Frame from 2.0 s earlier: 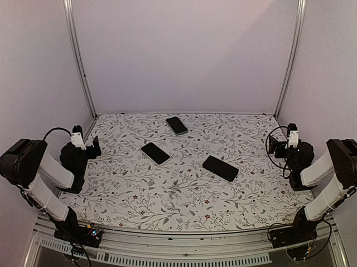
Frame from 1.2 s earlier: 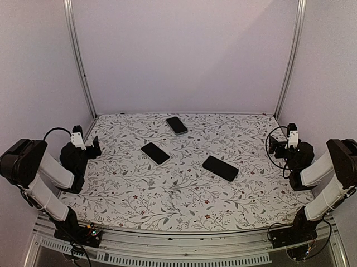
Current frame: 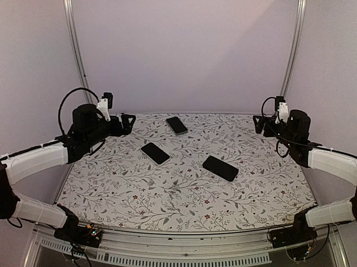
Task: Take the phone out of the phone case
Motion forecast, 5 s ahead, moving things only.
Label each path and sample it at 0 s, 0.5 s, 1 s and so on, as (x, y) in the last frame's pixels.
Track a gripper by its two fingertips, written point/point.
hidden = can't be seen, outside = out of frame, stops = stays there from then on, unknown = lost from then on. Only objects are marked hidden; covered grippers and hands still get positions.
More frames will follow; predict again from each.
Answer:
black phone in dark case: (220, 168) (220, 168) (220, 168) (220, 168) (216, 167) (214, 167) (211, 168) (194, 174) (189, 177) stops
robot's left gripper: (116, 118)/(135, 117) (117, 125)/(134, 122) (131, 134)/(148, 132) (138, 136)/(154, 133) (139, 135)/(154, 130) (148, 144)/(162, 137) (165, 156)/(178, 148) (173, 169)/(186, 159) (175, 170)/(184, 161) (179, 171)/(181, 167) (181, 168)/(182, 166)
robot's right gripper: (254, 117)/(272, 117) (263, 129)/(280, 136) (230, 144)/(249, 146) (218, 167)/(235, 165) (207, 177)/(225, 171) (206, 176)/(222, 171) (203, 176)/(219, 171) (188, 182)/(204, 178) (184, 184)/(200, 180) (183, 181)/(198, 178) (182, 181)/(198, 178)

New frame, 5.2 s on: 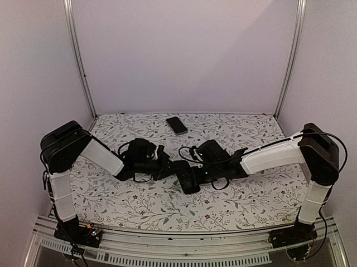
black phone in dark case: (186, 177) (183, 173) (182, 166) (182, 159) (182, 155) (182, 154) (184, 149) (186, 146) (188, 144) (190, 147) (190, 148)
robot's left gripper: (179, 169)/(180, 168) (175, 165)/(175, 164) (173, 159)/(174, 158) (173, 150)/(173, 149) (173, 147)/(173, 146) (174, 147)/(173, 145) (175, 141)/(175, 140) (178, 140)/(177, 138) (180, 139)/(179, 137) (181, 138)/(180, 136) (183, 140)/(182, 139)
robot's right gripper: (179, 181)/(198, 177) (183, 172)/(199, 171) (195, 168)/(203, 172) (197, 166)/(198, 170) (198, 165)/(198, 168) (199, 165)/(198, 166) (200, 161)/(200, 162) (202, 158)/(201, 158) (203, 155)/(202, 156) (202, 154)/(200, 155) (201, 151)/(199, 154)

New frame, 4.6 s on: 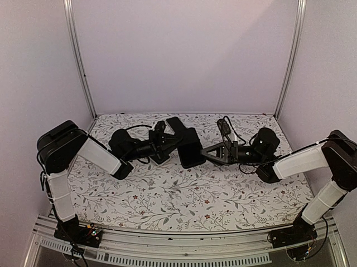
black phone in dark case: (190, 148) (190, 148) (190, 147) (189, 148) (187, 148) (183, 141) (182, 137) (181, 133) (183, 131) stops
robot's left gripper: (182, 140)/(182, 138) (183, 140)/(182, 138) (183, 138)/(182, 136) (182, 138)/(181, 136) (180, 136)/(180, 135) (175, 132)/(175, 131) (174, 129)/(174, 127) (172, 123)/(172, 122) (174, 121)/(173, 120) (180, 121)/(179, 119) (180, 121)/(179, 120)
robot's right gripper: (202, 153)/(200, 155) (201, 151)/(199, 154) (200, 148)/(198, 150) (200, 144)/(201, 148) (198, 144)/(201, 145) (198, 151)/(201, 152) (197, 153)/(199, 154) (196, 149)/(197, 149) (197, 146)/(197, 146) (197, 148)/(197, 148) (194, 150)/(192, 149)

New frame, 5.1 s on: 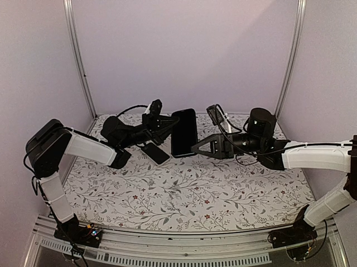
robot's right gripper: (192, 150)/(191, 150) (190, 152)/(189, 150) (189, 153)/(189, 153) (188, 154)/(188, 152) (187, 152)/(187, 151) (186, 148)/(186, 146) (183, 147)/(184, 145) (182, 146)/(183, 143) (189, 145)/(190, 143) (194, 139)/(195, 139) (193, 139)/(193, 139)

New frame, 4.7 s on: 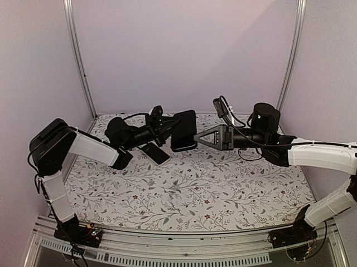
black phone in dark case: (184, 131) (182, 126) (181, 125) (181, 123) (180, 121) (180, 120) (180, 119) (180, 118) (180, 117) (179, 115) (178, 112)
robot's left gripper: (180, 121)/(179, 119) (178, 116)/(177, 114) (178, 115)/(176, 113) (178, 114)/(177, 112) (177, 113)/(176, 111) (177, 111)/(176, 110) (176, 110)/(175, 109) (176, 111)/(175, 109) (177, 109)/(176, 107) (178, 110)/(177, 108) (178, 105)/(177, 104)
robot's right gripper: (194, 139)/(194, 140) (193, 140)/(193, 140) (192, 141)/(192, 141) (191, 139)/(191, 139) (189, 137)/(188, 136) (188, 137)/(188, 137) (187, 135)/(187, 135) (187, 134)/(187, 134) (186, 132)/(187, 131) (186, 132)/(186, 131) (184, 125)/(184, 124)

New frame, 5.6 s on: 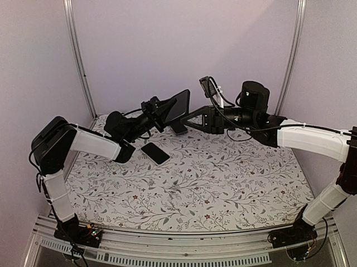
black phone in dark case: (177, 108) (177, 118) (176, 129) (176, 129) (176, 129) (175, 129) (173, 132) (171, 131) (169, 111) stops
robot's left gripper: (178, 103)/(176, 101) (174, 114)/(174, 113) (173, 116)/(173, 115) (173, 115)/(173, 114) (172, 115)/(173, 114) (171, 115)/(172, 114) (169, 121)/(170, 120) (165, 117)/(165, 116) (162, 104)/(162, 102) (160, 94)/(159, 93) (162, 102)/(161, 100)
robot's right gripper: (181, 122)/(181, 121) (192, 121)/(199, 121) (187, 130)/(196, 130) (187, 135)/(195, 135) (188, 135)/(196, 135) (189, 135)/(196, 136) (185, 142)/(192, 142) (183, 142)/(190, 142) (185, 153)/(192, 153) (191, 163)/(200, 162) (190, 141)/(200, 138)

